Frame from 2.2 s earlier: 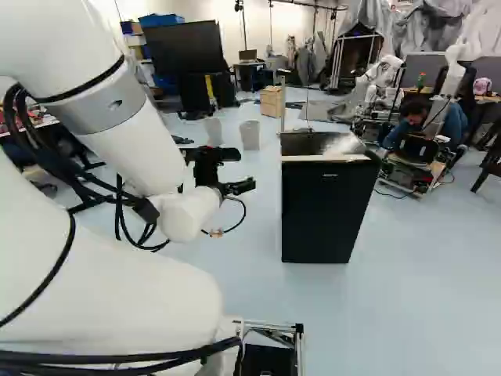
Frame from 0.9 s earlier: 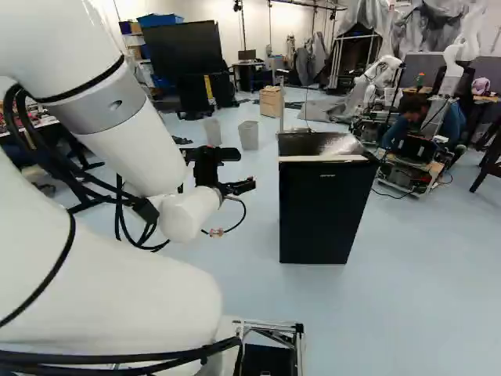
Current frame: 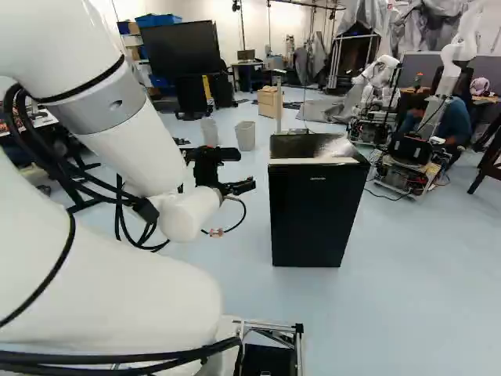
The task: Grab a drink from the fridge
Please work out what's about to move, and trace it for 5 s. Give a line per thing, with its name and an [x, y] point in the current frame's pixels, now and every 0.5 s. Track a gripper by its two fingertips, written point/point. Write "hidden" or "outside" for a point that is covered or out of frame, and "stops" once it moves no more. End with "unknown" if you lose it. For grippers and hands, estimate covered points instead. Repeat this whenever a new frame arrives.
black gripper with orange fingertips: [253, 179]/[220, 162] [253, 179]/[220, 162] [251, 177]/[219, 161] [253, 172]/[222, 159] [256, 171]/[225, 158] [260, 176]/[231, 162] [263, 182]/[239, 167] [266, 188]/[244, 173] [268, 192]/[250, 177] [272, 191]/[254, 175] [276, 190]/[258, 174]

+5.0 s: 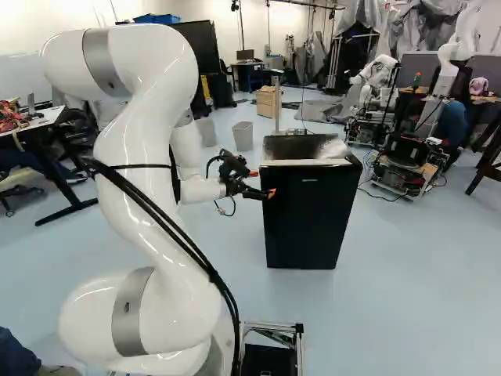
black mini fridge door: [307, 215] [307, 215] [307, 215] [307, 216] [307, 218] [308, 223] [310, 230] [312, 233] [313, 235] [315, 238] [319, 243]
black gripper with orange fingertips: [276, 190]/[258, 174] [277, 189]/[259, 172] [278, 188]/[261, 171] [280, 188]/[262, 171] [283, 189]/[263, 172] [283, 195]/[263, 178] [283, 202]/[263, 185] [287, 210]/[265, 193] [294, 219]/[271, 199] [305, 228]/[281, 205] [316, 239]/[293, 212]

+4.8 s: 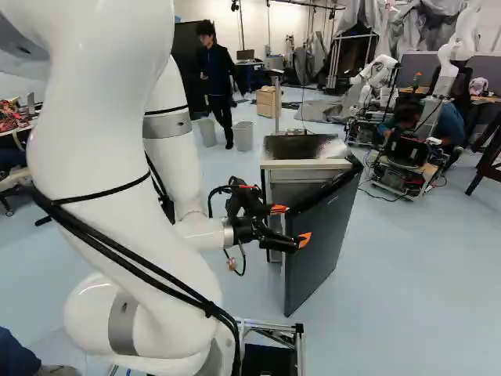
black mini fridge door: [317, 241] [323, 246] [330, 250] [338, 253] [348, 255] [359, 257] [369, 258] stops
red soda can: hidden hidden [331, 202] [337, 205] [343, 207] [350, 209] [355, 210] stops
black gripper with orange fingertips: [311, 233]/[288, 209] [324, 247]/[301, 215] [340, 260]/[319, 223] [360, 272]/[340, 229] [381, 279]/[363, 232] [402, 286]/[386, 236] [414, 287]/[396, 237] [401, 277]/[376, 230] [373, 255]/[342, 217] [348, 234]/[315, 204] [331, 218]/[297, 191]

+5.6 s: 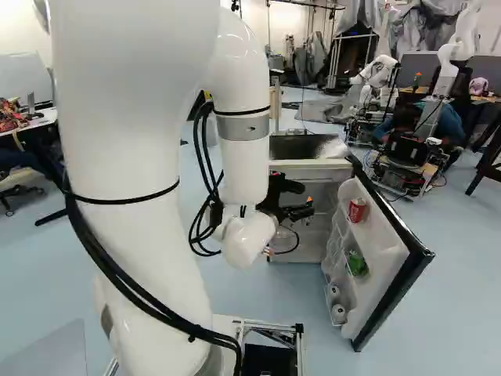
black gripper with orange fingertips: [312, 200]/[276, 174] [315, 193]/[282, 169] [319, 190]/[287, 168] [322, 190]/[291, 168] [329, 192]/[298, 168] [341, 197]/[311, 174] [351, 208]/[323, 185] [350, 222]/[328, 198] [345, 227]/[328, 201] [342, 224]/[327, 198] [337, 226]/[325, 198]

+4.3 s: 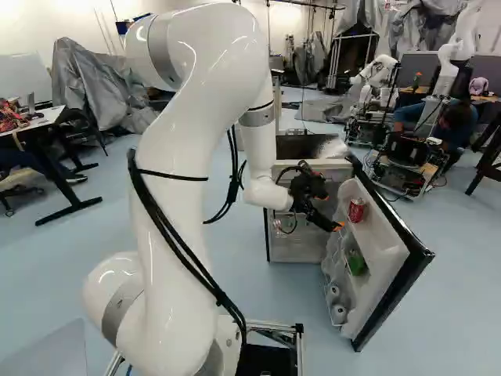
black gripper with orange fingertips: [344, 224]/[328, 198] [339, 224]/[325, 197] [333, 229]/[325, 200] [336, 226]/[329, 197] [341, 223]/[335, 193] [350, 222]/[344, 192] [353, 221]/[347, 191] [356, 220]/[349, 190] [358, 218]/[347, 191] [359, 216]/[346, 192] [362, 217]/[349, 192]

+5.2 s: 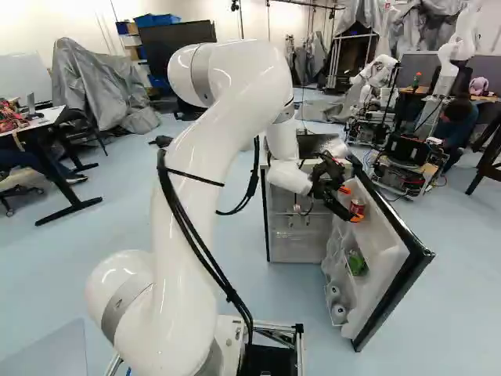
red soda can: [357, 210] [357, 210] [360, 214] [360, 214] [359, 212] [357, 210] [356, 207] [354, 201] [347, 191] [337, 185] [325, 182]
black gripper with orange fingertips: [363, 217]/[351, 192] [367, 219]/[355, 194] [369, 211]/[363, 201] [369, 211]/[363, 201] [368, 209]/[361, 200] [366, 207]/[359, 197] [364, 203]/[357, 193] [361, 197]/[354, 187] [355, 186]/[347, 178] [344, 180]/[334, 173] [330, 176]/[320, 170]

